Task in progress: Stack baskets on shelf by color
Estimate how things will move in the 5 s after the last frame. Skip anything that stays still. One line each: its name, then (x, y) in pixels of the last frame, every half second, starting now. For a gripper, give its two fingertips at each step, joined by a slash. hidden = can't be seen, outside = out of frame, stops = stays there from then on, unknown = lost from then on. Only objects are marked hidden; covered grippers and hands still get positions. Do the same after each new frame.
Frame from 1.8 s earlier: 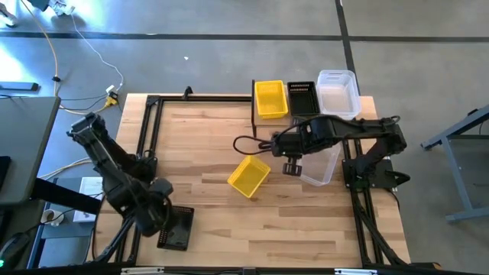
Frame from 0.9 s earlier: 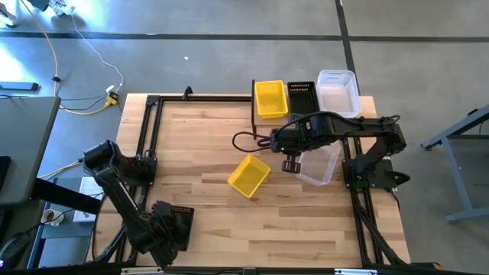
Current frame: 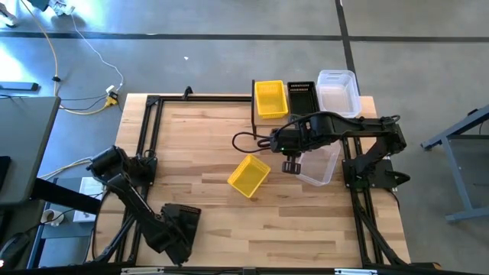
black plastic basket: (182, 226) (187, 222) (201, 194) (215, 166) (226, 151) (233, 147) (237, 147) (241, 147) (243, 150) (256, 146) (271, 129)
robot's left gripper: (169, 227)/(169, 227) (174, 222)/(174, 222) (185, 193)/(186, 194) (200, 162)/(200, 162) (214, 151)/(214, 151) (219, 150)/(219, 150) (224, 151)/(224, 151) (228, 152)/(228, 152) (225, 148)/(230, 150) (223, 133)/(229, 138) (217, 116)/(223, 122)
robot's right gripper: (284, 147)/(284, 147) (283, 147)/(283, 147) (266, 162)/(266, 162) (253, 173)/(253, 173) (241, 179)/(240, 178) (235, 179)/(234, 175) (240, 174)/(239, 166) (244, 169)/(243, 169) (247, 169)/(247, 169) (258, 167)/(258, 167) (274, 149)/(274, 149)

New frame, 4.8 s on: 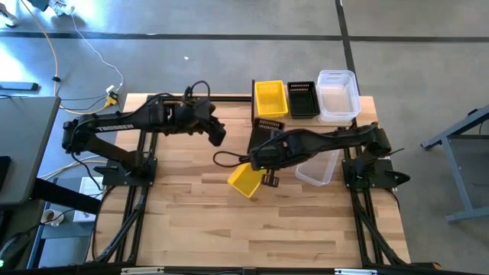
black plastic basket: (264, 140) (282, 113) (300, 87) (306, 82) (304, 90) (303, 94) stops
robot's right gripper: (266, 159)/(266, 159) (288, 132)/(288, 132) (304, 102)/(304, 102) (307, 103)/(307, 103) (309, 110)/(309, 110) (308, 112)/(308, 112) (307, 111)/(307, 111) (307, 111)/(307, 111) (309, 113)/(309, 109) (310, 111)/(311, 107) (314, 112)/(315, 107)

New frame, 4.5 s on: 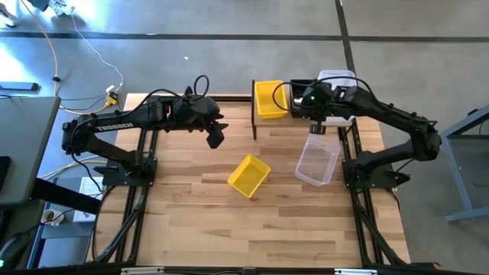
yellow plastic basket: (249, 176) (249, 176) (249, 176) (249, 176) (249, 176) (249, 176) (250, 170) (252, 161) (254, 152) (258, 89) (250, 40)
robot's left gripper: (224, 117)/(228, 124) (224, 117)/(228, 124) (228, 131)/(231, 140) (233, 159)/(230, 169) (238, 176)/(234, 184) (240, 183)/(235, 191) (237, 186)/(235, 190) (235, 189)/(235, 190) (244, 175)/(244, 175) (256, 114)/(256, 114) (253, 66)/(253, 66)
robot's right gripper: (310, 111)/(311, 107) (314, 112)/(315, 107) (304, 116)/(306, 112) (299, 125)/(301, 122) (298, 129)/(300, 126) (298, 129)/(300, 126) (298, 129)/(300, 126) (298, 127)/(301, 124) (299, 125)/(302, 122) (302, 116)/(306, 114) (308, 104)/(312, 102)

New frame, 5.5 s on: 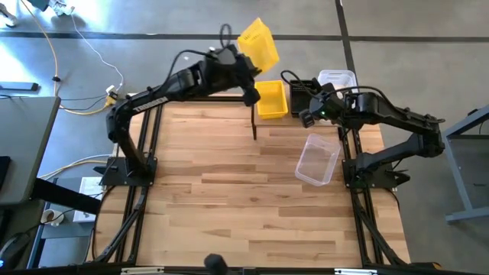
yellow plastic basket: (258, 46) (268, 75) (269, 88) (268, 90) (267, 92) (267, 97) stops
robot's left gripper: (261, 70)/(261, 70) (270, 99)/(270, 99) (267, 108)/(267, 108) (265, 110)/(265, 110) (264, 110)/(264, 110) (263, 107)/(263, 109) (265, 106)/(265, 112) (259, 100)/(261, 107) (251, 115)/(252, 121) (245, 124)/(245, 130) (235, 127)/(236, 133)
robot's right gripper: (312, 103)/(316, 101) (312, 104)/(316, 102) (312, 104)/(316, 102) (311, 105)/(315, 103) (311, 105)/(315, 103) (311, 106)/(315, 104) (311, 107)/(315, 105) (307, 129)/(310, 127) (311, 159)/(314, 156) (311, 179)/(314, 176) (312, 184)/(317, 178)

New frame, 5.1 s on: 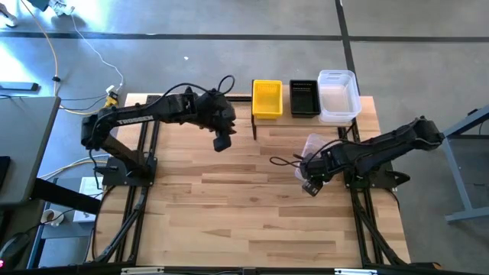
clear plastic container: (318, 160) (319, 161) (315, 168) (305, 173) (309, 141) (327, 95) (340, 74) (343, 72) (347, 72) (352, 70) (358, 69)
robot's right gripper: (312, 184)/(317, 178) (314, 188)/(318, 182) (312, 191)/(312, 191) (301, 198)/(301, 198) (302, 170)/(302, 170) (323, 127)/(323, 127) (338, 103)/(338, 103) (342, 102)/(342, 102) (346, 102)/(346, 102) (346, 102)/(346, 102) (352, 102)/(352, 102)

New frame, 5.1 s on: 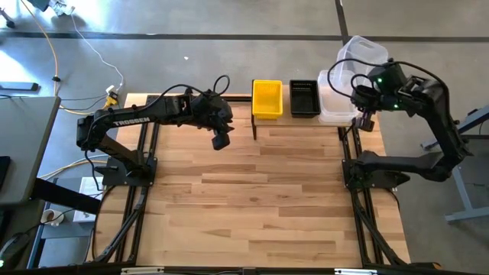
clear plastic container: (359, 69) (351, 75) (343, 82) (342, 82) (342, 82) (343, 82) (342, 85) (342, 85) (341, 85) (340, 87) (339, 91)
robot's right gripper: (352, 102)/(352, 102) (350, 114)/(350, 114) (349, 109)/(349, 109) (348, 110)/(348, 110) (348, 110)/(348, 110) (348, 110)/(348, 110) (348, 110)/(348, 107) (352, 108)/(352, 104) stops

